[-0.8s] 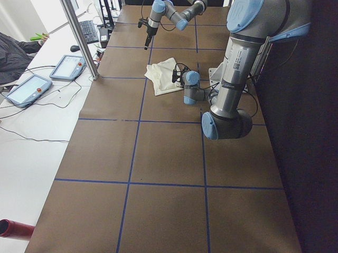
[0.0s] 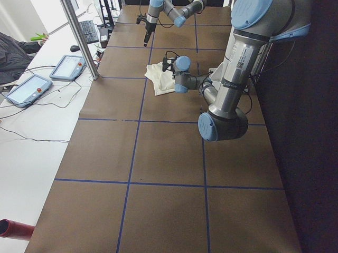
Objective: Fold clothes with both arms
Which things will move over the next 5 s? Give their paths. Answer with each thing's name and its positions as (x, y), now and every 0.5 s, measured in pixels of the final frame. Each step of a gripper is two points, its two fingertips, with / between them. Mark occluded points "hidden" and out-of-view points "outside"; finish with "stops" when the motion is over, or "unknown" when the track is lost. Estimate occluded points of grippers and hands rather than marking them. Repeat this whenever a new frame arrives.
robot's left gripper: (173, 75)/(174, 62) (156, 78)/(160, 66) (131, 95)/(141, 86) (107, 139)/(121, 128) (117, 181)/(128, 164) (128, 188)/(136, 169) (128, 187)/(136, 169) (132, 190)/(139, 171) stops
robot's right gripper: (145, 47)/(147, 41) (146, 34)/(147, 29) (149, 13)/(148, 7) (160, 1)/outside (171, 3)/outside stops

